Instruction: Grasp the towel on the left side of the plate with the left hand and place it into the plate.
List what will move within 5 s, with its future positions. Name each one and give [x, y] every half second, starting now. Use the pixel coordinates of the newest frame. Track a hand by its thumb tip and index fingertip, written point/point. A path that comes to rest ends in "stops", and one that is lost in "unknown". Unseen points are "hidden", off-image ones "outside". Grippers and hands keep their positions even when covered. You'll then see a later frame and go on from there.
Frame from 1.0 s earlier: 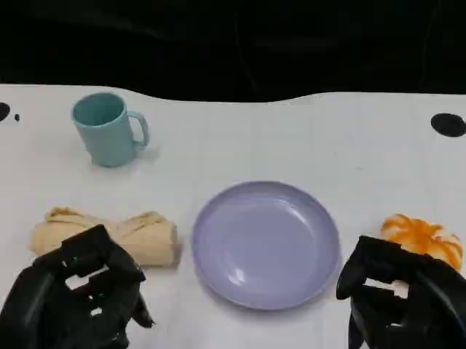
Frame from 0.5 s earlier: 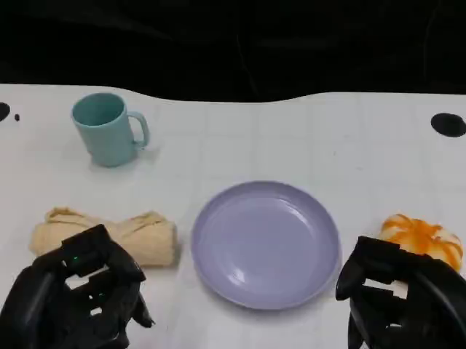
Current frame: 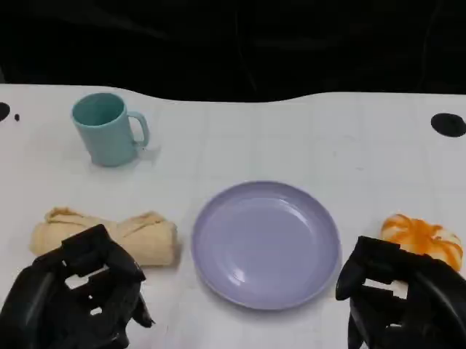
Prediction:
rolled beige towel: [104, 239] [104, 239] [104, 239] [104, 239] [104, 239] [98, 240] [90, 252] [122, 211] [202, 199] [227, 210] [252, 220]
left black robot hand: [133, 281]/[141, 278] [148, 274]/[157, 247] [137, 270]/[152, 229] [125, 265]/[147, 210] [119, 260]/[143, 199] [122, 260]/[138, 218] [116, 272]/[134, 225] [157, 233]/[160, 166] [227, 233]/[249, 159] [243, 240]/[269, 166] [258, 247]/[290, 174]
right black robot hand: [357, 294]/[340, 297] [357, 294]/[340, 297] [357, 296]/[340, 300] [357, 298]/[340, 302] [358, 302]/[340, 305] [356, 304]/[339, 308] [356, 305]/[339, 309] [356, 305]/[339, 310] [356, 305]/[338, 310] stops

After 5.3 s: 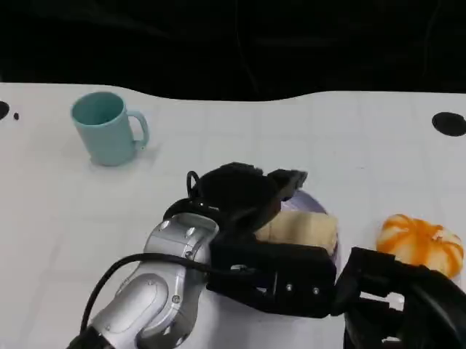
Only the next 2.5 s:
left black robot hand: [267, 252]/[302, 179] [250, 243]/[291, 151] [240, 246]/[263, 162] [192, 247]/[217, 223] [159, 258]/[182, 247] [137, 269]/[156, 257]

